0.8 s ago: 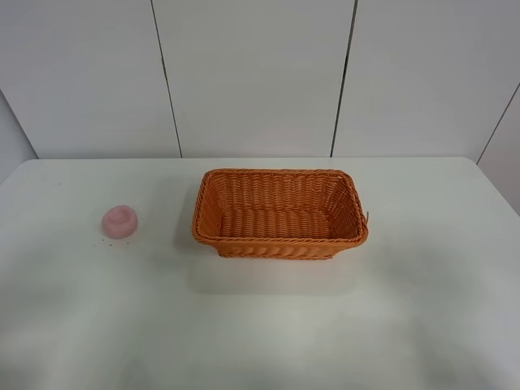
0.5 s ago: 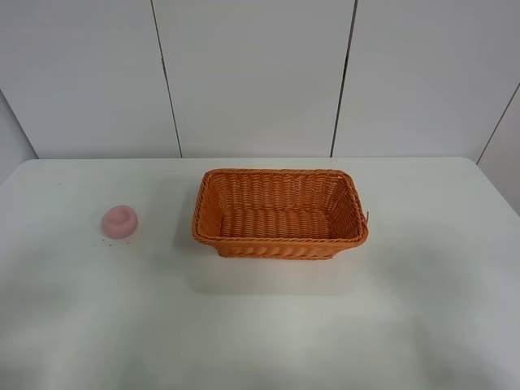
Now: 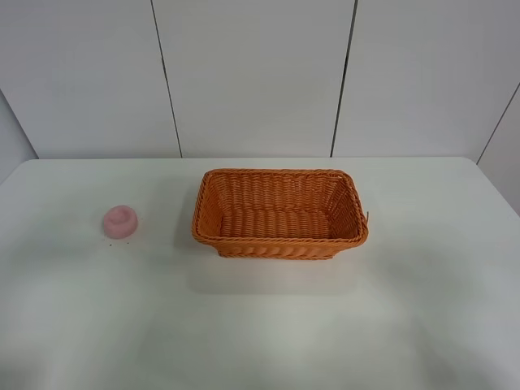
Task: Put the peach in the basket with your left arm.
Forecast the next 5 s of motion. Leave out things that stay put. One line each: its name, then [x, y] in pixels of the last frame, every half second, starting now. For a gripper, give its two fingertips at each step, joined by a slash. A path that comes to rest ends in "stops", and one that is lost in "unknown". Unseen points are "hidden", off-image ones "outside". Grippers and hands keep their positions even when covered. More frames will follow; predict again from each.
pink peach: [119, 222] [119, 222] [120, 223] [120, 224] [118, 228] [112, 217] [126, 177] [200, 173] [256, 202] [269, 223] [274, 222]
black gripper: outside [26, 181]/[79, 184] [58, 197]/[104, 201] [91, 214]/[129, 218] [100, 222]/[130, 228] [98, 210]/[120, 216] [114, 166]/[133, 174] [190, 162]/[207, 171] [243, 187]/[265, 198] [242, 189]/[275, 202] [202, 158]/[240, 168]

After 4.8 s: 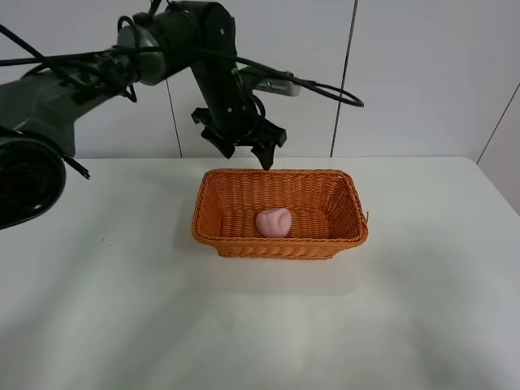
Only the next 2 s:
black gripper: [228, 158]/[266, 170] [148, 158]/[185, 163] [94, 158]/[133, 159] [58, 191]/[91, 192] [8, 266]/[22, 269]

